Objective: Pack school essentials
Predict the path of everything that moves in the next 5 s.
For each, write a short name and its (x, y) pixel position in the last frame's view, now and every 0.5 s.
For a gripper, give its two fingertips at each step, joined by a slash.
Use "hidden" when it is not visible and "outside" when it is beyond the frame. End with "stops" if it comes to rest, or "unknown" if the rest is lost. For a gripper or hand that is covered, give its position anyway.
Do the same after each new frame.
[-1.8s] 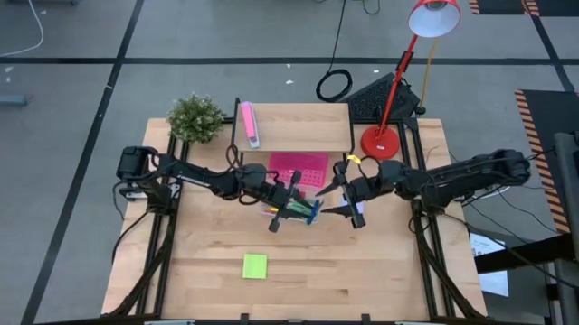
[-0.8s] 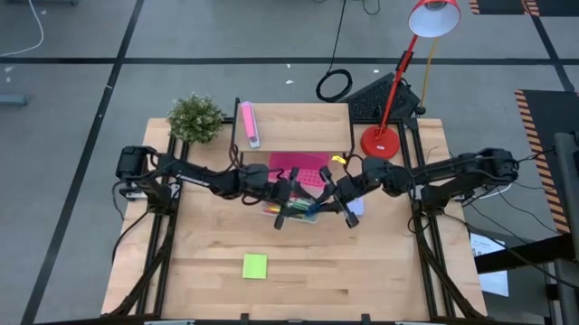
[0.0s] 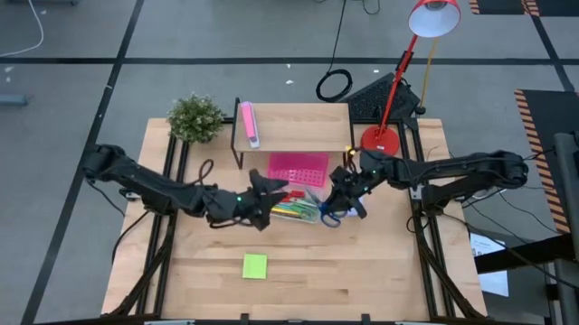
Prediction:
blue-handled scissors: (324, 209) (320, 217) (320, 219) (319, 213) (310, 201) (301, 199) (301, 206) (299, 204) stops
robot's left gripper: (288, 182)/(288, 193) (300, 190)/(297, 194) (299, 194)/(299, 194) (294, 193)/(294, 193) (282, 186)/(282, 186) (274, 190)/(274, 190) (277, 200)/(277, 200) (269, 203)/(269, 203) (269, 205)/(269, 205) stops
robot's right gripper: (321, 210)/(321, 209) (317, 219)/(316, 218) (317, 221)/(316, 220) (312, 204)/(309, 200) (323, 182)/(319, 171) (336, 201)/(334, 185) (339, 208)/(335, 192) (340, 211)/(336, 195) (342, 213)/(337, 196) stops

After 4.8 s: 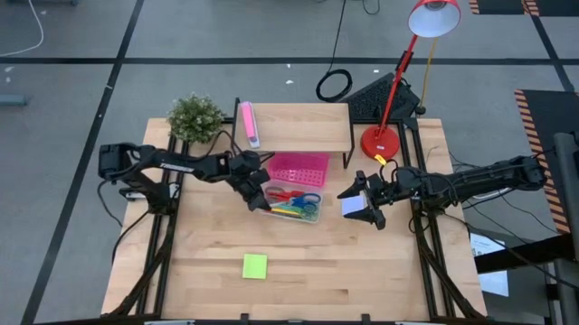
robot's left gripper: (270, 210)/(270, 210) (271, 204)/(272, 206) (265, 201)/(267, 205) (264, 199)/(266, 204) (278, 209)/(279, 216) (284, 212)/(284, 212) (280, 206)/(281, 207) (281, 198)/(281, 199) (285, 197)/(285, 198) (282, 202)/(282, 203) (289, 214)/(289, 215)
robot's right gripper: (344, 214)/(338, 197) (344, 214)/(338, 197) (344, 214)/(338, 197) (344, 214)/(338, 197) (341, 207)/(337, 190) (341, 208)/(337, 190) (341, 208)/(338, 191) (341, 208)/(338, 191) (341, 208)/(338, 191) (343, 213)/(341, 196) (356, 220)/(358, 204)

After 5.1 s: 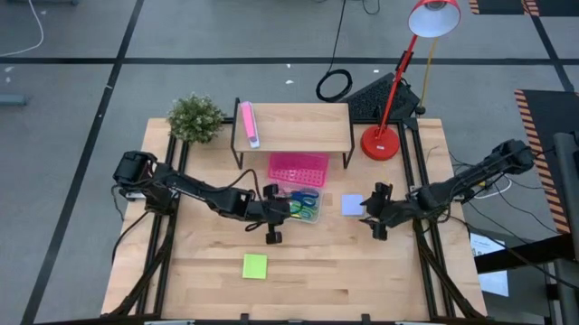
lavender sticky note pad: (353, 205) (350, 208) (346, 211) (341, 216) (330, 224) (316, 207) (308, 199) (302, 196) (302, 196) (306, 199) (306, 202)
robot's left gripper: (290, 215)/(290, 216) (291, 220)/(291, 221) (292, 219)/(292, 220) (300, 218)/(300, 220) (299, 219)/(299, 220) (281, 211)/(281, 213) (265, 204)/(265, 205) (263, 207)/(263, 209) stops
robot's right gripper: (359, 220)/(360, 205) (359, 217)/(359, 207) (359, 213)/(359, 212) (350, 224)/(350, 224) (340, 227)/(340, 227) (330, 212)/(330, 212) (319, 189)/(319, 189) (310, 194)/(310, 194) (311, 201)/(311, 201) (314, 203)/(314, 203) (317, 202)/(317, 202)

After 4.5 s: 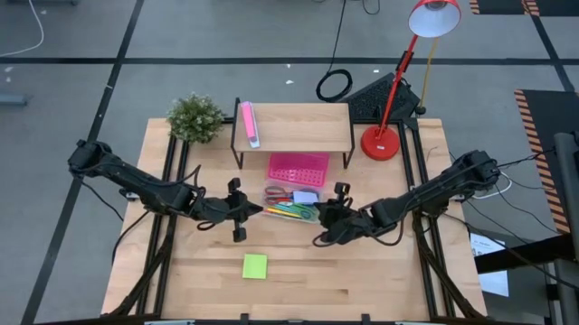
robot's left gripper: (263, 209)/(264, 210) (263, 209)/(264, 210) (264, 209)/(264, 210) (263, 213)/(263, 214) (260, 231)/(260, 232) (260, 232)/(260, 233) (260, 232)/(260, 233) (259, 234)/(259, 236) (254, 274)/(254, 277) (250, 272)/(250, 285) (252, 271)/(251, 282)
robot's right gripper: (314, 203)/(314, 203) (317, 202)/(317, 202) (316, 208)/(316, 207) (312, 215)/(314, 206) (314, 223)/(315, 219) (310, 210)/(310, 210) (306, 211)/(306, 211) (305, 208)/(305, 208) (319, 236)/(319, 236) (323, 248)/(323, 248) (325, 251)/(325, 251)

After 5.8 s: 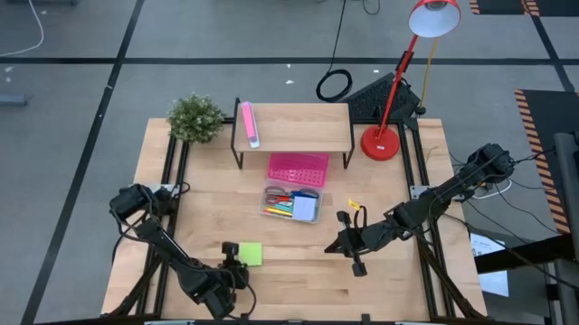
green sticky note pad: (251, 254) (248, 256) (247, 257) (244, 253) (245, 250) (251, 243) (266, 235) (277, 231) (283, 228) (288, 224) (290, 223)
robot's left gripper: (246, 266)/(246, 266) (241, 267)/(241, 278) (239, 256)/(241, 269) (236, 257)/(237, 263) (235, 256)/(235, 256) (244, 252)/(244, 253) (254, 235)/(254, 236) (274, 239)/(274, 239) (282, 234)/(282, 235) (278, 226)/(277, 239) (286, 214)/(290, 235)
robot's right gripper: (325, 251)/(325, 251) (325, 252)/(325, 252) (325, 252)/(325, 252) (326, 252)/(326, 252) (326, 252)/(326, 252) (326, 252)/(326, 252) (314, 243)/(314, 240) (298, 241)/(297, 226) (296, 236)/(295, 232) (297, 227)/(297, 226) (297, 225)/(297, 224)

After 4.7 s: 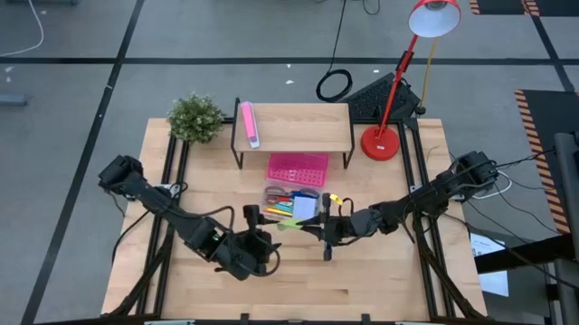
green sticky note pad: (290, 223) (289, 223) (289, 223) (288, 217) (284, 212) (281, 206) (278, 201) (279, 205) stops
robot's left gripper: (279, 221)/(281, 242) (286, 216)/(290, 230) (285, 223)/(285, 224) (279, 215)/(279, 217) (271, 192)/(271, 192) (273, 196)/(273, 197) (271, 198)/(271, 200) (272, 203)/(272, 206) (276, 200)/(276, 201) (276, 196)/(276, 198) (273, 200)/(272, 207)
robot's right gripper: (297, 225)/(297, 225) (297, 224)/(297, 224) (296, 225)/(296, 224) (302, 234)/(302, 220) (326, 233)/(327, 219) (332, 229)/(333, 215) stops

